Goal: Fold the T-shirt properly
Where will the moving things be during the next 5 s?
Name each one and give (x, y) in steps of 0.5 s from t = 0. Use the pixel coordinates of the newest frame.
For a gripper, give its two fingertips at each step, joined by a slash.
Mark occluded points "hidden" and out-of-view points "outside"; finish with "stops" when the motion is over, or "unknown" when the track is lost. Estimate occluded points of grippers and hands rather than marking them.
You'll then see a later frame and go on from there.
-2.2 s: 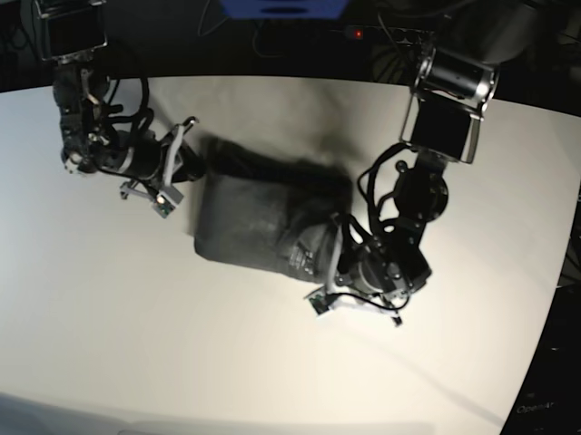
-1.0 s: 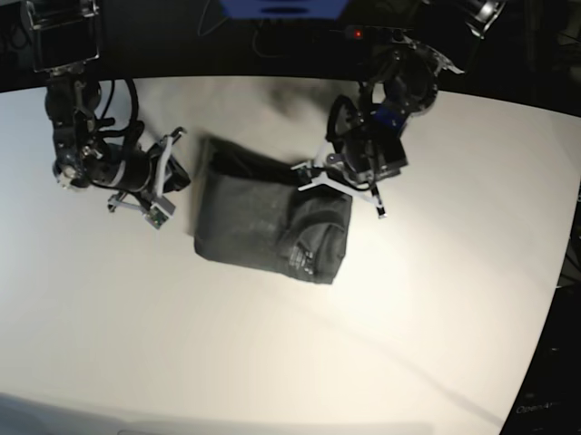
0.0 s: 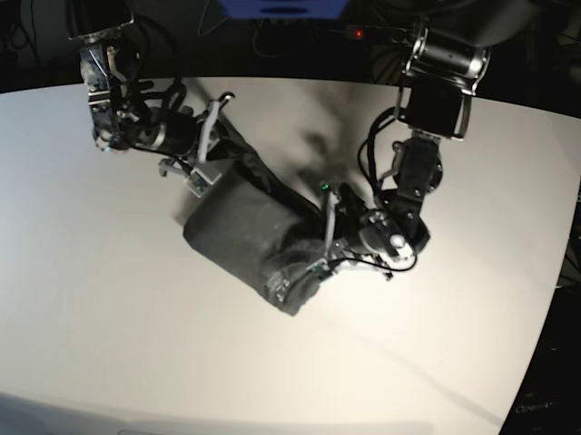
dark gray T-shirt: (257, 225) (249, 235) (242, 237) (240, 237) (240, 237) (237, 238) (234, 239) (230, 241) stops
robot's left gripper: (334, 227)/(333, 225) (306, 249)/(304, 247) (305, 269)/(304, 267) (303, 320)/(301, 319) (364, 290)/(362, 288) (328, 268)/(327, 266) (280, 286)/(279, 284) (279, 309)/(277, 308) (258, 315)/(256, 314) (290, 311)/(288, 310) (331, 285)/(329, 284)
robot's right gripper: (236, 145)/(235, 146) (233, 114)/(232, 115) (219, 106)/(218, 107) (194, 105)/(194, 106) (177, 113)/(176, 114) (176, 115)/(175, 116) (175, 114)/(174, 115) (174, 108)/(174, 109) (174, 103)/(173, 104) (135, 113)/(135, 113) (91, 161)/(91, 162)

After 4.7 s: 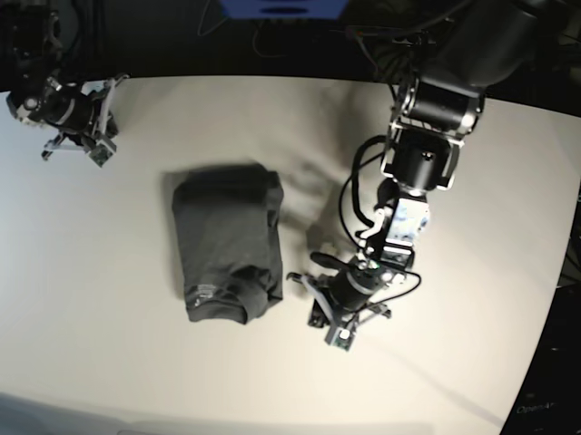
dark gray T-shirt: (228, 241) (228, 241) (228, 241) (229, 241) (232, 243) (236, 245) (245, 248) stops
robot's left gripper: (311, 323)/(309, 323) (331, 245)/(329, 243) (370, 178)/(368, 177) (393, 156)/(391, 155) (405, 151)/(403, 150) (405, 146)/(403, 145) (406, 146)/(404, 144) (433, 144)/(430, 143) (463, 58)/(461, 57) outside outside
robot's right gripper: (116, 128)/(115, 129) (111, 172)/(111, 172) (141, 183)/(140, 184) (190, 180)/(189, 181) (172, 181)/(172, 181) (197, 186)/(197, 187) (174, 188)/(173, 189) (109, 142)/(108, 142) (99, 58)/(99, 58) outside outside

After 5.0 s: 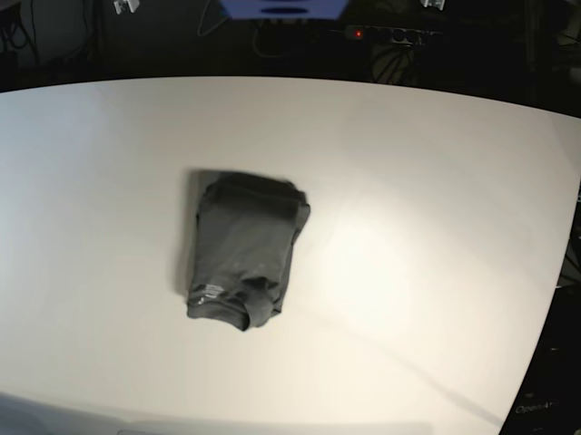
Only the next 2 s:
robot's left gripper: outside outside (380, 21)/(378, 21) (366, 51)/(364, 50) (379, 49)/(377, 49)
robot's right gripper: outside outside outside (203, 24)/(203, 24) (183, 34)/(182, 34)

